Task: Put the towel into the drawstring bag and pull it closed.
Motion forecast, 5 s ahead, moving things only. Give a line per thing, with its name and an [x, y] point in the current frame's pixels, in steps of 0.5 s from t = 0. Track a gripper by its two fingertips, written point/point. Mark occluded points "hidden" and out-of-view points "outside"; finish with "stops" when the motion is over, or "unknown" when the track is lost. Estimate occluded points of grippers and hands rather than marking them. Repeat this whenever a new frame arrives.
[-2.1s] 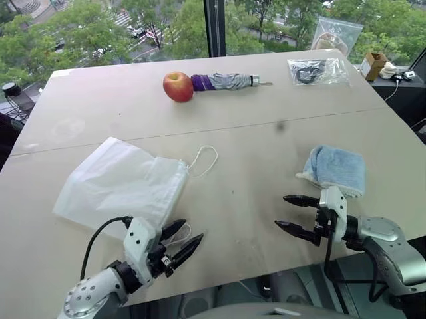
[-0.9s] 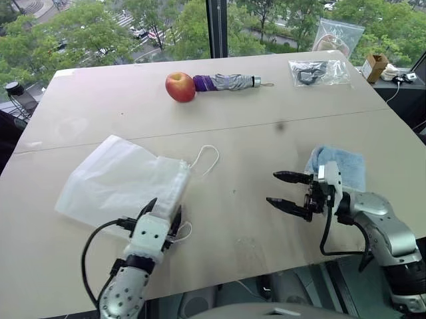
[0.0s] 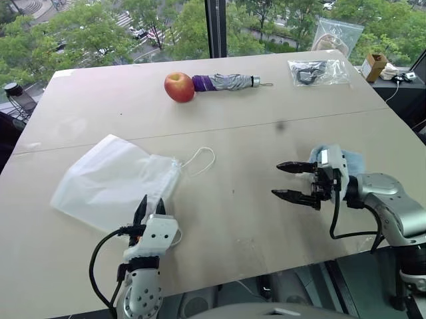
white drawstring bag: [115, 184] [114, 169] [146, 145] [150, 152] [155, 152] [164, 141] [181, 136] [186, 123] [170, 100] [202, 130] [208, 131]
light blue towel: [335, 170] [337, 170] [333, 168] [331, 150] [327, 141] [315, 141] [252, 144] [226, 154] [218, 124] [227, 152] [232, 155]
left gripper: [146, 194]/[161, 197] [134, 174]/[139, 175] [155, 145]/[159, 146] [158, 150]/[162, 150] [165, 149]/[168, 151] [170, 136]/[173, 137] [181, 128]/[184, 129] [202, 130]/[205, 132] [225, 147]/[227, 149] [217, 137]/[220, 139] [213, 141]/[216, 142]
right gripper: [276, 166]/[271, 191] [296, 147]/[282, 167] [342, 165]/[321, 183] [340, 146]/[322, 164] [332, 142]/[319, 154] [319, 142]/[312, 151] [261, 152]/[255, 160] [237, 160]/[233, 169] [222, 133]/[220, 139] [228, 140]/[223, 146] [258, 148]/[245, 157]

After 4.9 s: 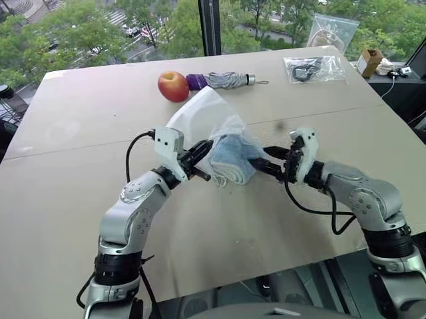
white drawstring bag: [210, 132] [201, 127] [200, 126] [202, 130] [204, 131] [206, 133] [204, 127] [210, 133] [198, 125] [201, 129] [203, 130]
light blue towel: [234, 158] [225, 143] [223, 137] [224, 148] [224, 148] [231, 155] [219, 142] [229, 150] [216, 134] [217, 137] [218, 137]
left gripper: [211, 140]/[214, 141] [222, 147]/[225, 149] [224, 148]/[226, 149] [222, 147]/[224, 148] [222, 146]/[224, 148] [220, 143]/[222, 145] [221, 144]/[224, 146] [221, 146]/[224, 148] [220, 142]/[223, 144] stops
right gripper: [263, 149]/[248, 159] [237, 143]/[232, 148] [235, 142]/[232, 147] [236, 152]/[233, 157] [240, 147]/[234, 155] [265, 158]/[254, 176] [225, 142]/[220, 148] [244, 152]/[237, 160] [224, 136]/[220, 142] [245, 159]/[233, 173] [253, 147]/[240, 158]

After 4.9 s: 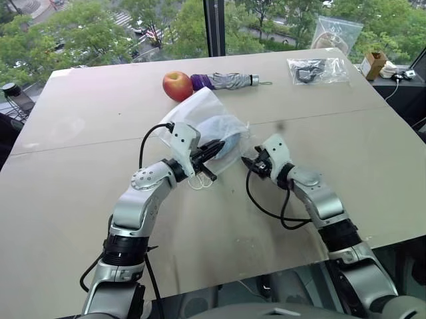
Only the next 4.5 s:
white drawstring bag: [203, 130] [201, 130] [199, 130] [197, 131] [196, 132] [195, 131] [194, 131] [215, 117] [218, 127] [217, 149]
light blue towel: [218, 137] [216, 137] [213, 137] [210, 137] [209, 137] [207, 137] [206, 137] [219, 123] [218, 131] [212, 148]
left gripper: [222, 140]/[225, 142] [220, 142]/[222, 144] [202, 145]/[209, 150] [184, 148]/[196, 157] [170, 159]/[185, 170] [181, 167]/[189, 173] [190, 173]/[192, 175] [114, 136]/[118, 137] [115, 141]/[122, 145] [166, 158]/[175, 167]
right gripper: [254, 147]/[241, 158] [248, 149]/[236, 160] [258, 133]/[249, 140] [267, 117]/[262, 121] [272, 104]/[269, 105] [272, 104]/[269, 105] [270, 104]/[268, 105] [318, 113]/[315, 115] [325, 112]/[322, 115] [310, 107]/[307, 112]

